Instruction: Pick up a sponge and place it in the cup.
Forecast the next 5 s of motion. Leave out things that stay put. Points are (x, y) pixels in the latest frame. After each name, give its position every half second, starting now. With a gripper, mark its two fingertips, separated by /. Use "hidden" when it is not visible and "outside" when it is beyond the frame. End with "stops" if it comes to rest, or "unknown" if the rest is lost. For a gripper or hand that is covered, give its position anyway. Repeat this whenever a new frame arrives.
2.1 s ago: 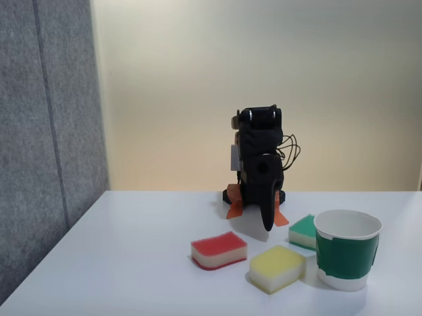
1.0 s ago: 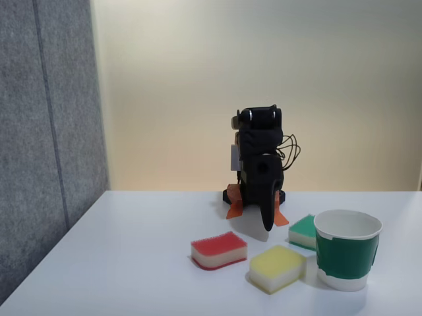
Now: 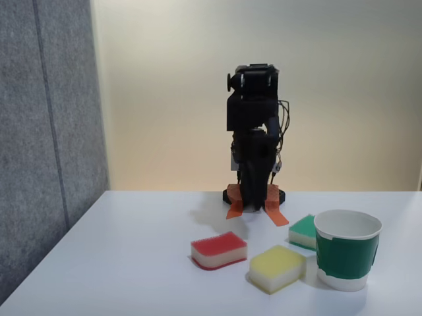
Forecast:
red and white sponge: (219, 251) (219, 251) (219, 251) (219, 251) (219, 251) (218, 250) (215, 248) (212, 247) (209, 247) (207, 251) (205, 253)
black robot gripper: (255, 208)/(257, 211) (255, 211)/(258, 212) (242, 220)/(245, 221) (227, 225)/(234, 229) (207, 221)/(232, 238) (202, 221)/(232, 248) (209, 223)/(234, 251) (216, 225)/(236, 254) (219, 228)/(237, 256) (219, 233)/(236, 257) (214, 223)/(235, 248)

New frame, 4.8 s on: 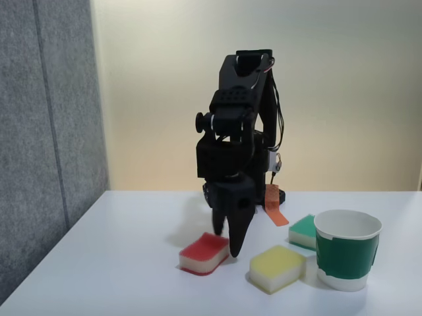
red and white sponge: (205, 253) (205, 253) (205, 253) (205, 253) (211, 254) (222, 254) (224, 236) (253, 196) (295, 183) (317, 203) (339, 223)
black robot gripper: (218, 236)/(235, 257) (208, 203)/(235, 234) (192, 214)/(227, 248) (188, 224)/(224, 258) (197, 234)/(226, 261) (215, 243)/(232, 260) (222, 231)/(231, 242) (254, 195)/(261, 204) (295, 179)/(303, 185) (309, 185)/(324, 191) (322, 191)/(344, 197)

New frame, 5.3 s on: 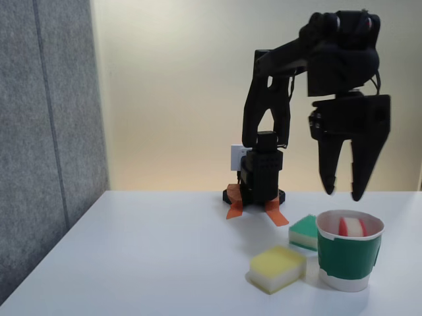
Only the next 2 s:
black robot gripper: (330, 194)/(356, 201) (270, 182)/(272, 185) (271, 213)/(273, 216) (276, 211)/(278, 214) (272, 217)/(274, 220)

